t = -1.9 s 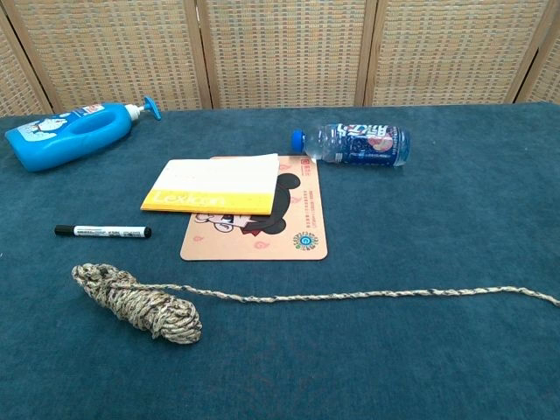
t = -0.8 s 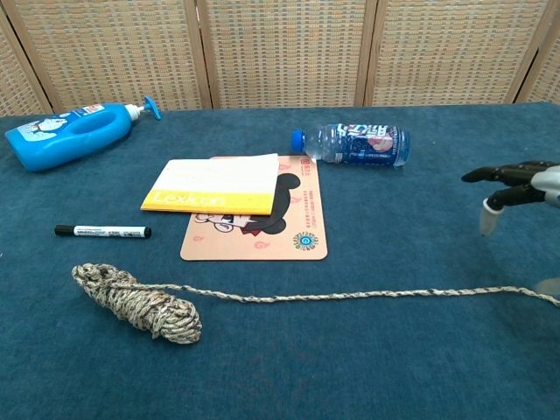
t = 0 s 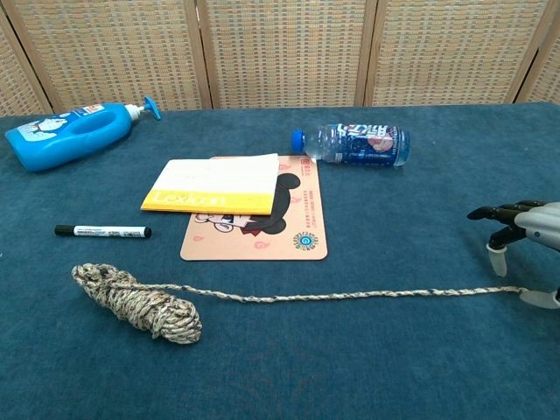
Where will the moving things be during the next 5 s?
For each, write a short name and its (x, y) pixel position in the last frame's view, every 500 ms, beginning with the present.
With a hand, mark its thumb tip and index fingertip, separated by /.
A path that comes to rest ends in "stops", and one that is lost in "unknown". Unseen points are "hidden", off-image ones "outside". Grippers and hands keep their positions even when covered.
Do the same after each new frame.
speckled rope bundle: (150, 306) (150, 306) (150, 306) (150, 306) (150, 306) (150, 306) (150, 306) (151, 307) (156, 268) (173, 153) (200, 85)
left robot hand: outside outside outside outside outside (42, 296)/(126, 229) (84, 307)/(154, 255) (104, 305)/(143, 279) (111, 271)/(138, 247) (133, 169)/(148, 138) (165, 107)/(174, 74)
right robot hand: (522, 296)/(502, 275) (521, 298)/(509, 284) (520, 297)/(516, 291) (515, 283)/(514, 278) (514, 271)/(514, 265) (515, 268)/(515, 261) (515, 264)/(515, 259) (515, 264)/(515, 258) (509, 261)/(508, 255) (485, 227)/(484, 220) (433, 178)/(430, 167)

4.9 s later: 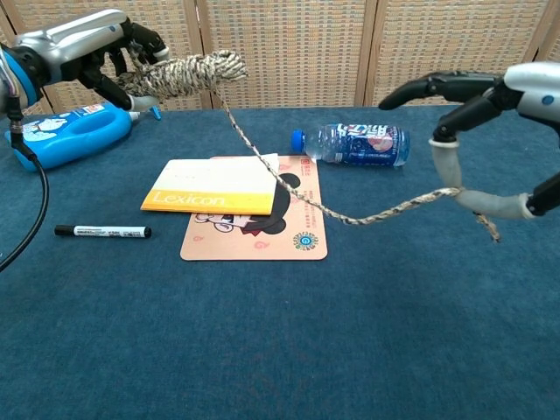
speckled rope bundle: (191, 77) (238, 118) (248, 140) (276, 161) (303, 178) (312, 191) (319, 201) (311, 132) (298, 81) (278, 58) (265, 41)
left robot hand: (156, 101)/(165, 66) (200, 135)/(213, 102) (223, 159)/(238, 130) (251, 178)/(266, 151) (276, 189)/(295, 165) (281, 201)/(304, 177) (284, 211)/(310, 185) (273, 157)/(291, 116) (260, 113)/(270, 66) (246, 90)/(251, 46) (236, 75)/(238, 32)
right robot hand: (458, 197)/(455, 187) (333, 102)/(328, 87) outside outside outside outside outside outside (393, 60)/(396, 50) (391, 103)/(393, 93) (388, 153)/(388, 144)

